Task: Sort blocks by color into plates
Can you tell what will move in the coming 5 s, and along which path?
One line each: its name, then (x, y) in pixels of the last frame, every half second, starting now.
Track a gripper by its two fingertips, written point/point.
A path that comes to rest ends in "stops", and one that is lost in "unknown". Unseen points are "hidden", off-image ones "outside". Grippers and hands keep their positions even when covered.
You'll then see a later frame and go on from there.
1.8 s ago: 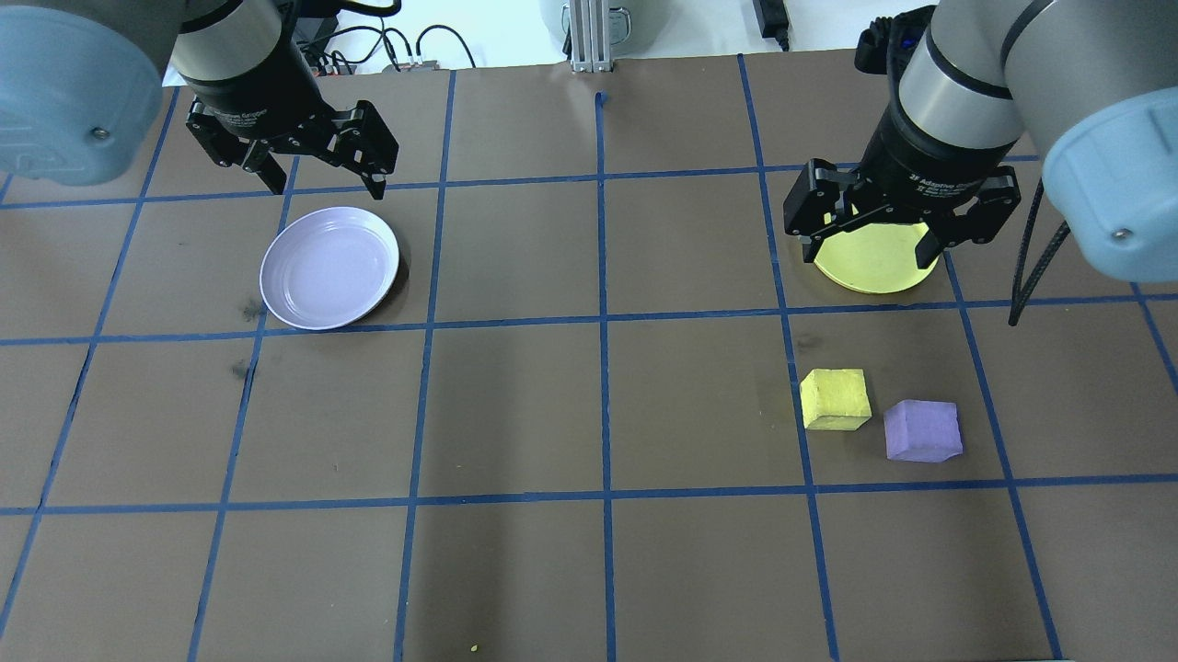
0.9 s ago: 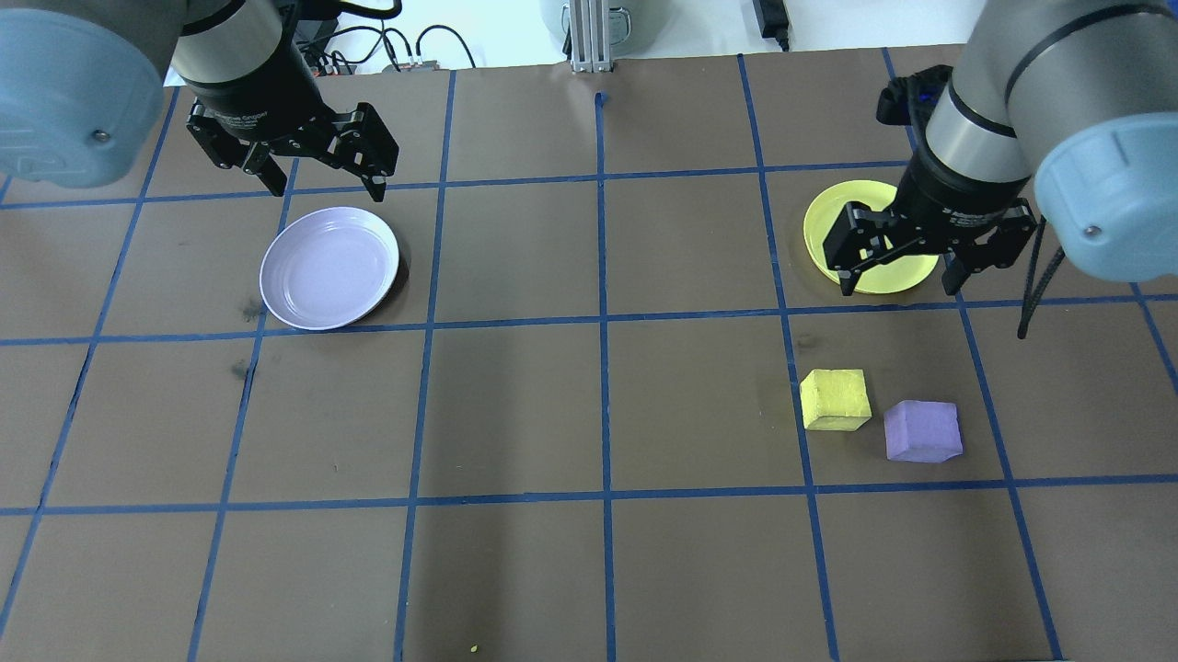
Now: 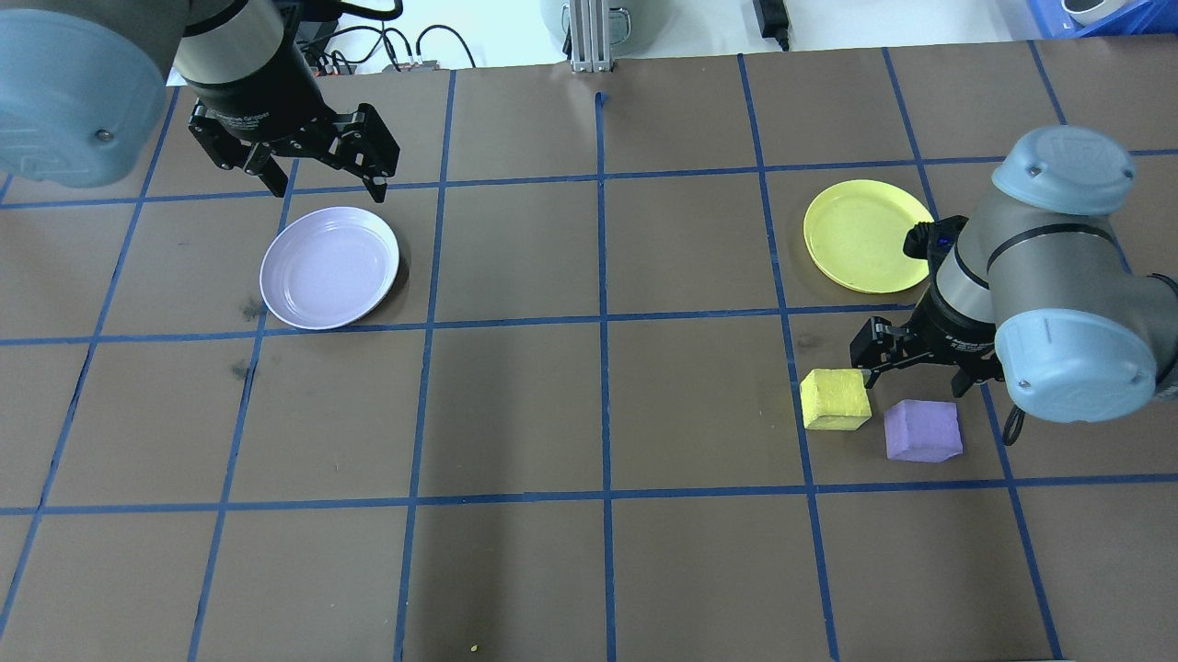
yellow block: (836, 399) (836, 399) (836, 399) (837, 399) (840, 383) (857, 303) (882, 240) (882, 227) stops
robot's right gripper: (872, 382)/(954, 390) (837, 373)/(910, 374) (808, 388)/(874, 381) (814, 405)/(865, 400) (819, 394)/(852, 391) (832, 302)/(871, 298) (869, 234)/(911, 232) (854, 214)/(920, 214) (873, 215)/(943, 214) (894, 327)/(968, 326) (897, 392)/(964, 394)

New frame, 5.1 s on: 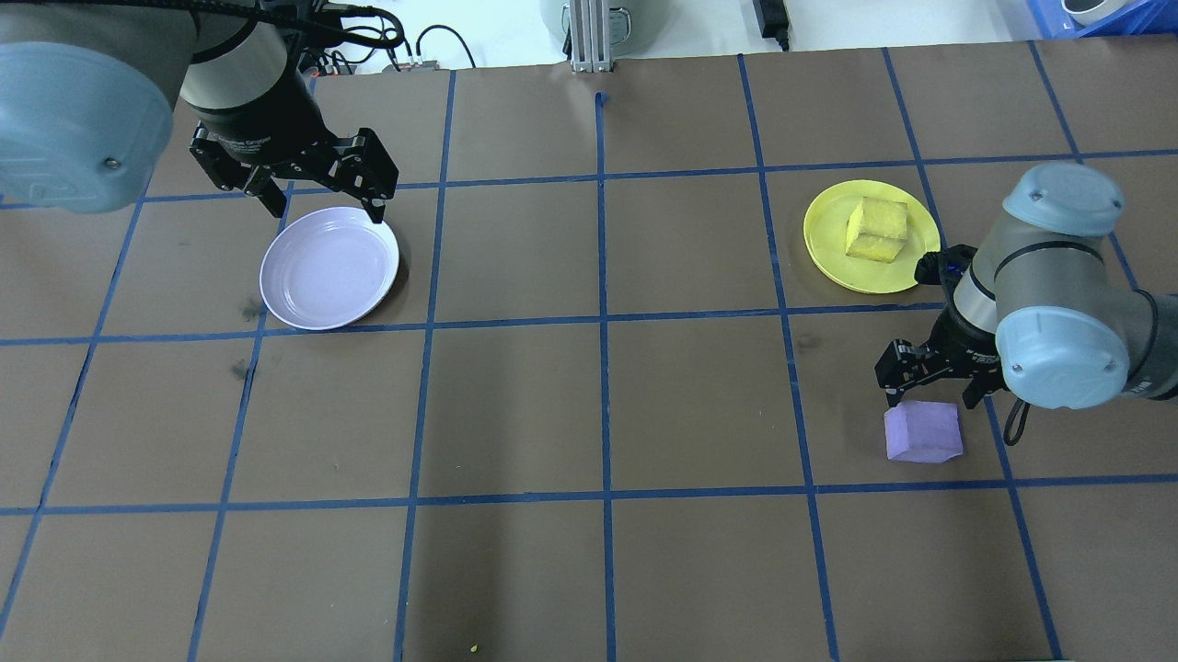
purple block: (922, 430) (924, 432) (891, 421) (769, 398) (619, 394) (550, 389) stops
robot's left gripper: (285, 210)/(377, 215) (283, 209)/(376, 214) (280, 202)/(374, 206) (282, 204)/(375, 209) (285, 207)/(379, 212) (286, 208)/(379, 212) (293, 214)/(385, 217) (308, 217)/(397, 221) (388, 252)/(468, 275) (451, 320)/(522, 351) (480, 347)/(546, 377)
robot's right gripper: (898, 401)/(961, 403) (908, 433)/(935, 434) (894, 419)/(926, 423) (749, 397)/(781, 407) (599, 387)/(633, 402) (520, 366)/(580, 400) (519, 358)/(579, 394) (576, 330)/(645, 359) (743, 293)/(833, 309) (792, 246)/(891, 251) (793, 234)/(892, 235)

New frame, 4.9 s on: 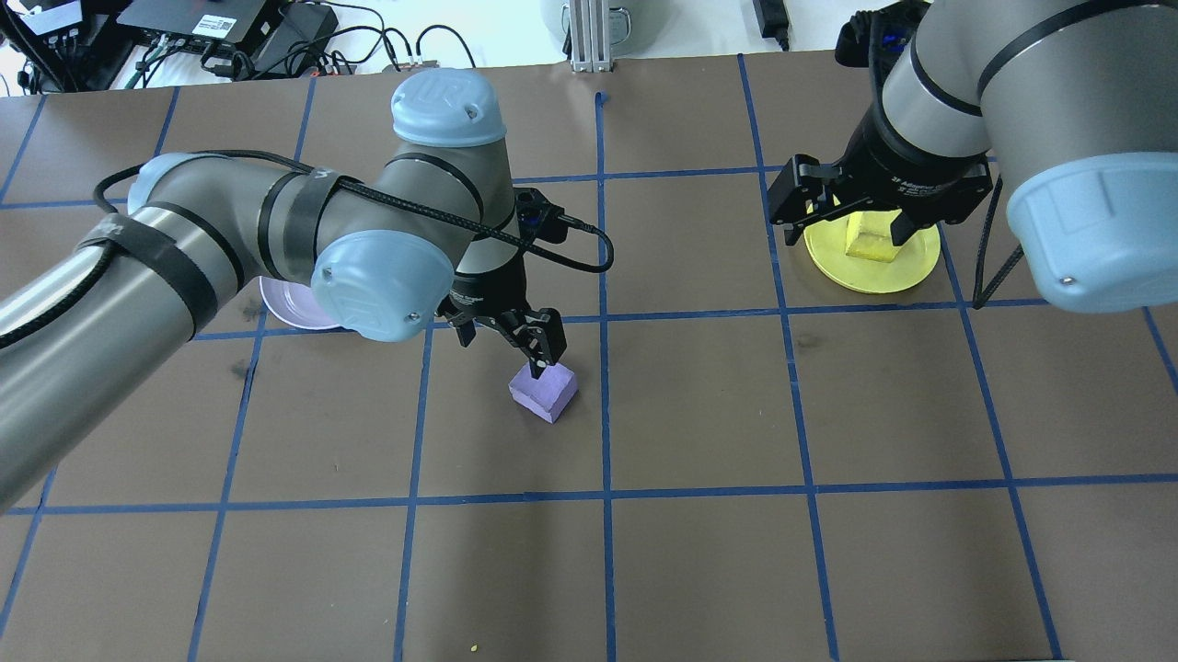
purple block: (543, 388) (543, 388) (543, 388) (543, 388) (543, 388) (532, 380) (442, 318) (332, 258) (317, 237) (334, 240) (346, 244)
robot's left gripper: (473, 343)/(539, 373) (504, 359)/(567, 386) (510, 365)/(570, 392) (511, 378)/(570, 404) (545, 396)/(545, 396) (542, 393)/(542, 393) (451, 329)/(451, 329) (333, 259)/(333, 259) (318, 240)/(319, 240) (295, 230)/(348, 223) (289, 232)/(350, 224)
robot's right gripper: (793, 234)/(892, 236) (792, 236)/(892, 237) (792, 236)/(892, 236) (798, 244)/(900, 245) (801, 257)/(905, 258) stops

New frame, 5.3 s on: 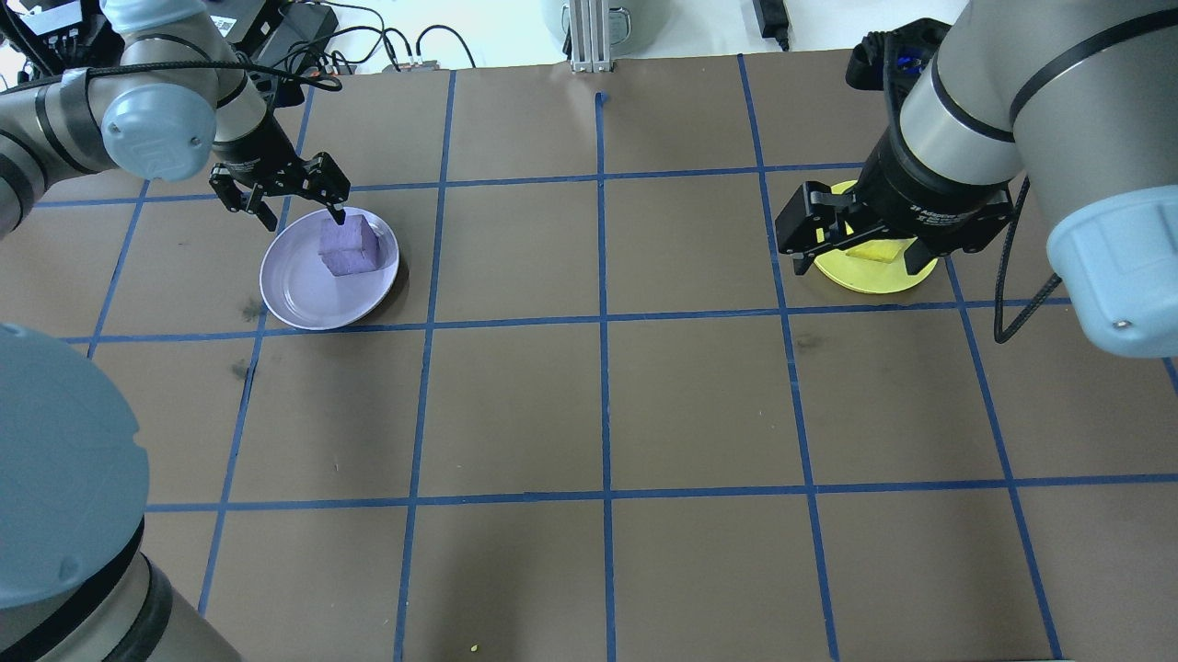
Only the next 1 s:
robot's left gripper: (275, 223)/(339, 218) (277, 193)/(353, 193) (282, 187)/(371, 185)

